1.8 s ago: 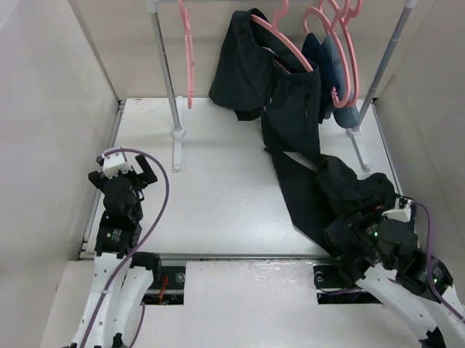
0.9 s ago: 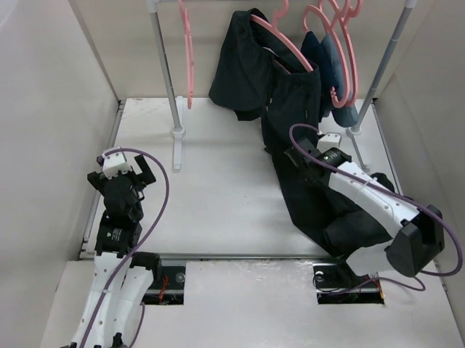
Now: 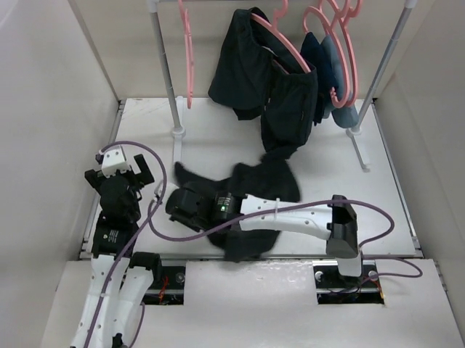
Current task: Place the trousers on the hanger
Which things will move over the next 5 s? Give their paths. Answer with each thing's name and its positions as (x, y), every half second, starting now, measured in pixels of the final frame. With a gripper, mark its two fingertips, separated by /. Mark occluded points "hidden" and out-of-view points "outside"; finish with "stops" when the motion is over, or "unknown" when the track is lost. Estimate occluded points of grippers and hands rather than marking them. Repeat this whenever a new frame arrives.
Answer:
black trousers: (243, 201) (185, 208) (185, 208) (195, 203) (221, 207) (239, 208) (243, 208) (236, 198) (233, 192) (225, 171) (238, 189)
robot's left gripper: (108, 171)/(140, 162) (110, 168)/(144, 172) (145, 196)/(164, 218) (145, 206)/(146, 208) (142, 116)/(164, 128) (126, 169)/(148, 188) (132, 199)/(142, 206) (71, 175)/(73, 176) (76, 180)/(77, 181) (67, 166)/(69, 167) (77, 221)/(99, 232)
robot's right gripper: (192, 213)/(193, 213) (215, 204)/(238, 193) (211, 191)/(233, 187) (243, 191)/(243, 191) (296, 196)/(296, 196) (342, 192)/(342, 192) (338, 194)/(338, 194) (339, 176)/(339, 176) (314, 178)/(314, 178) (325, 128)/(325, 128) (337, 184)/(358, 203)

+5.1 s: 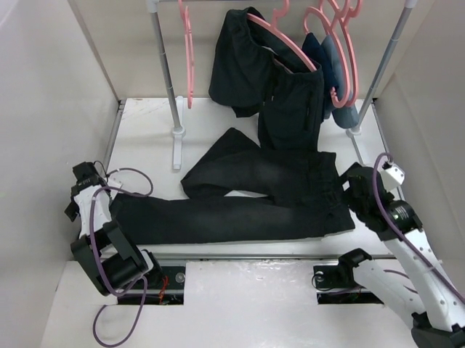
black trousers: (243, 197) (243, 197) (243, 197) (244, 200) (245, 201) (245, 203) (245, 208) (245, 210) (245, 210) (237, 210) (232, 213)
empty pink hanger: (187, 51) (187, 51) (187, 51) (187, 51) (187, 51) (187, 51) (187, 51) (187, 51) (187, 51) (178, 54) (170, 53)
robot's left gripper: (75, 220)/(98, 230) (85, 226)/(108, 235) (79, 239)/(92, 244) (101, 168)/(124, 183) (178, 171)/(194, 190) (195, 185)/(196, 186) (193, 195)/(196, 221) (201, 170)/(216, 185) (209, 157)/(227, 165) (194, 154)/(195, 155) (127, 176)/(129, 176)
robot's right gripper: (336, 183)/(357, 201) (316, 199)/(336, 215) (331, 207)/(331, 207) (343, 173)/(359, 194) (324, 161)/(343, 175) (327, 172)/(327, 172) (336, 172)/(337, 172) (340, 169)/(341, 169) (341, 171)/(342, 171) (351, 169)/(351, 170) (337, 179)/(357, 196)

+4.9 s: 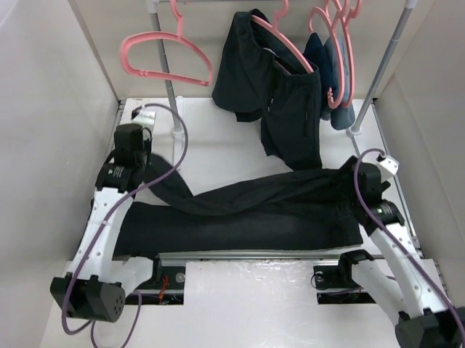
black trousers: (232, 212) (232, 215) (232, 214) (232, 210) (232, 219) (232, 223) (232, 223) (232, 219) (228, 211) (222, 207) (222, 210)
empty pink hanger: (167, 53) (176, 55) (186, 54) (193, 49) (189, 52) (187, 53) (189, 51) (192, 51) (189, 52) stops
robot's left gripper: (136, 152)/(138, 153) (121, 189)/(122, 189) (110, 189)/(112, 189) (89, 161)/(90, 161) (90, 228)/(107, 234) (85, 233)/(112, 237) (90, 253)/(116, 261) (96, 241)/(98, 241) (66, 173)/(68, 173) (86, 246)/(88, 247) (82, 237)/(83, 237)
robot's right gripper: (338, 172)/(358, 188) (342, 159)/(360, 176) (335, 173)/(339, 177) (349, 164)/(349, 165) (358, 184)/(358, 185) (361, 192)/(362, 193) (360, 188)/(361, 189) (354, 181)/(354, 181) (350, 152)/(351, 152) (346, 189)/(362, 209) (337, 189)/(349, 206)

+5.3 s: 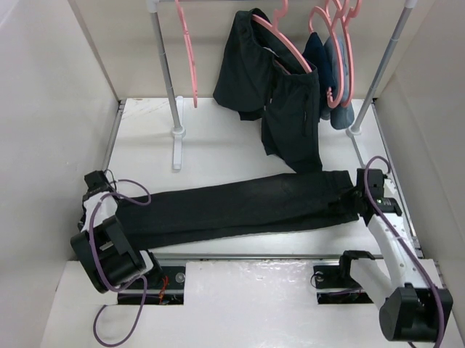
black trousers: (222, 210) (222, 208) (222, 210) (222, 210) (224, 210) (236, 210) (237, 210) (239, 210) (245, 209) (253, 207) (244, 179)
robot's left gripper: (81, 235)/(82, 236) (70, 210)/(71, 211) (78, 247)/(93, 254) (71, 239)/(90, 246) (74, 228)/(96, 235) (106, 241)/(125, 249) (113, 252)/(115, 252) (89, 224)/(99, 229) (110, 204)/(129, 209) (145, 206)/(150, 207) (130, 164)/(133, 164)
robot's right gripper: (341, 201)/(341, 201) (346, 168)/(346, 168) (335, 203)/(347, 225) (331, 206)/(337, 217) (353, 194)/(354, 196) (363, 187)/(365, 189) (364, 188)/(366, 189) (365, 188)/(367, 190) (379, 178)/(381, 179) (382, 175)/(384, 177) (374, 172)/(376, 174)

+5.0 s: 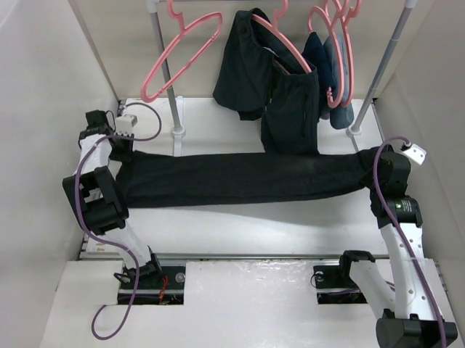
black trousers: (243, 178) (246, 187) (246, 187) (246, 187) (253, 188) (267, 188) (282, 174) (241, 174) (230, 175) (239, 177) (248, 179)
robot's left gripper: (128, 160)/(132, 161) (107, 158)/(125, 167) (124, 200)/(138, 214) (128, 195)/(130, 197) (110, 199)/(112, 200) (105, 193)/(121, 207) (140, 193)/(157, 200) (152, 194)/(168, 201) (147, 197)/(165, 201) (145, 201)/(162, 204) (157, 196)/(173, 200)
robot's right gripper: (372, 171)/(374, 173) (364, 172)/(366, 174) (363, 172)/(365, 173) (364, 172)/(366, 173) (366, 175)/(368, 177) (378, 165)/(381, 166) (358, 119)/(361, 119) (259, 128)/(262, 126) (212, 135)/(214, 133) (224, 144)/(226, 144) (306, 133)/(309, 134)

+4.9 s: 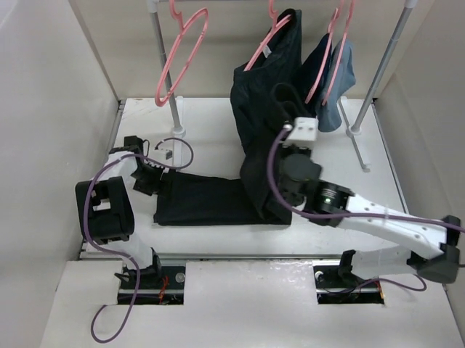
black trousers: (246, 179) (248, 181) (244, 183) (222, 183) (207, 191) (206, 195) (204, 197) stops
robot's left gripper: (153, 194)/(171, 199) (159, 197)/(161, 197) (147, 194)/(149, 195) (152, 197)/(156, 198) (140, 199)/(155, 203) (121, 194)/(140, 195) (129, 171)/(151, 178) (136, 200)/(156, 209) (121, 170)/(144, 179) (103, 74)/(147, 92) (167, 53)/(197, 63)
robot's right gripper: (291, 135)/(294, 135) (368, 139)/(371, 140) (332, 131)/(335, 130) (222, 149)/(225, 148) (176, 179)/(178, 178) (149, 212)/(165, 192) (181, 222)/(199, 201) (265, 192)/(266, 192) (269, 187)/(277, 189) (261, 179)/(279, 180) (265, 186)/(283, 186)

